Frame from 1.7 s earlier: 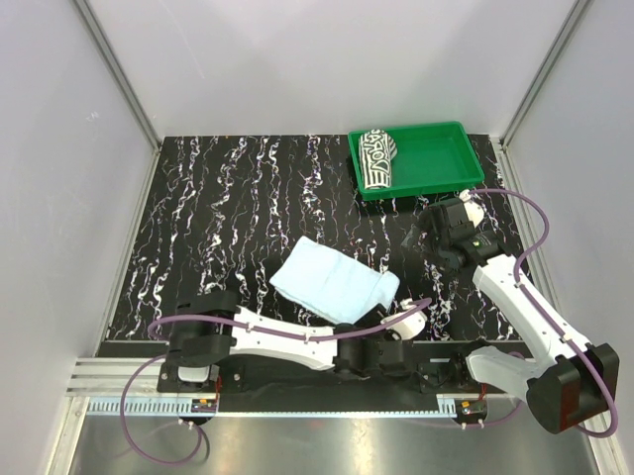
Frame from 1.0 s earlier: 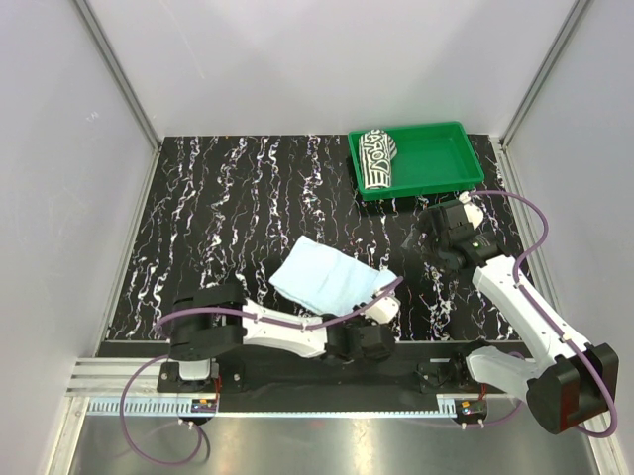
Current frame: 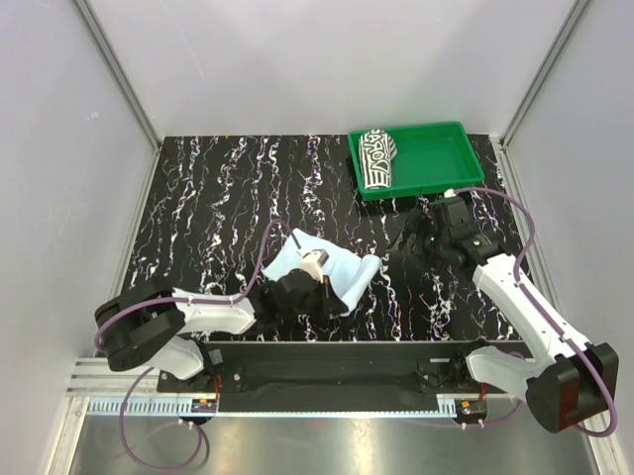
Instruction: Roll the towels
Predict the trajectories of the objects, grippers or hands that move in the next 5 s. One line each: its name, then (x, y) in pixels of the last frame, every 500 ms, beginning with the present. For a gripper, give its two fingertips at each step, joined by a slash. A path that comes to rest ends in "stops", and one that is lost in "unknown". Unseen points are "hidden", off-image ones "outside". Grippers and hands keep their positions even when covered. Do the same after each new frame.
light blue towel: (322, 271) (318, 273) (314, 274) (311, 274) (310, 273) (309, 271) (308, 268) (312, 263) (325, 261) (341, 277) (334, 268)
left gripper: (348, 309)/(335, 313) (335, 307)/(324, 314) (326, 309)/(315, 316) (334, 292)/(321, 303) (339, 283)/(325, 297) (340, 284)/(323, 298) (333, 282)/(317, 298) (325, 279)/(311, 295) (336, 283)/(318, 291) (349, 306)/(336, 312) (335, 288)/(322, 294)
right gripper: (391, 248)/(414, 263) (363, 264)/(380, 272) (342, 275)/(357, 279) (337, 276)/(352, 280) (338, 275)/(352, 280) (338, 276)/(352, 279) (338, 275)/(352, 277) (336, 272)/(350, 272) (357, 244)/(375, 254) (403, 223)/(425, 237) (381, 243)/(403, 257)

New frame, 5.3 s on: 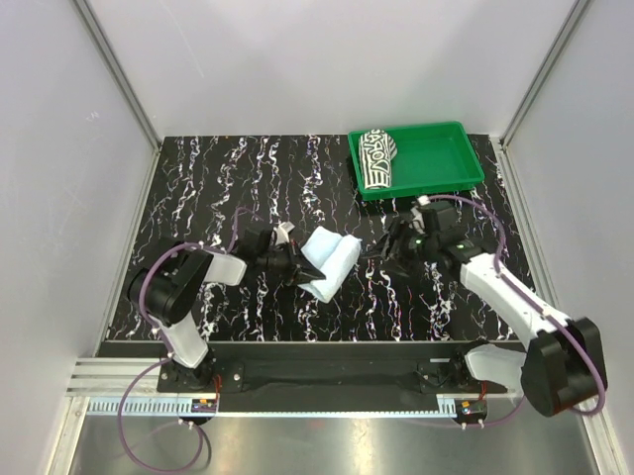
light blue towel: (329, 262) (323, 261) (321, 260) (321, 259) (319, 257) (319, 256) (323, 254) (334, 253) (347, 257) (341, 257) (332, 253)
left gripper: (326, 276)/(313, 282) (318, 271)/(304, 277) (316, 267)/(299, 276) (330, 269)/(317, 279) (329, 262)/(310, 276) (331, 261)/(305, 278) (333, 258)/(311, 274) (339, 266)/(323, 279) (345, 285)/(333, 290) (335, 274)/(323, 276) (324, 269)/(312, 274)
right gripper: (366, 256)/(388, 270) (334, 255)/(350, 260) (324, 251)/(337, 256) (324, 251)/(337, 256) (326, 252)/(338, 255) (326, 252)/(339, 255) (328, 249)/(342, 251) (358, 231)/(375, 235) (407, 213)/(431, 227) (394, 242)/(423, 258) (354, 246)/(379, 263)

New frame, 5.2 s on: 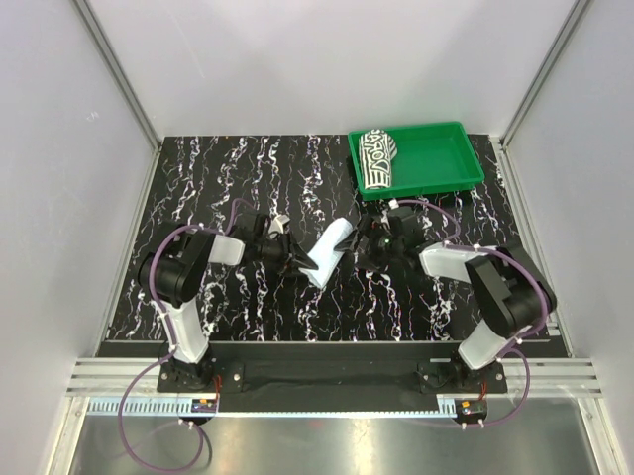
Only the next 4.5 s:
light blue towel: (328, 251) (327, 250) (319, 245) (369, 146) (425, 139) (413, 156) (406, 157) stops
left gripper: (319, 267)/(306, 273) (319, 266)/(306, 273) (323, 255)/(307, 275) (306, 245)/(288, 249) (283, 261)/(265, 270) (283, 263)/(265, 272) (282, 264)/(265, 272) (280, 264)/(263, 272) (274, 260)/(257, 270) (249, 243)/(244, 266)
right gripper: (335, 248)/(358, 265) (318, 244)/(343, 261) (315, 241)/(334, 252) (366, 145)/(388, 156) (421, 136)/(441, 147) (409, 154)/(431, 166) (401, 154)/(423, 169) (408, 139)/(428, 152) (396, 150)/(422, 163) (400, 200)/(424, 217)

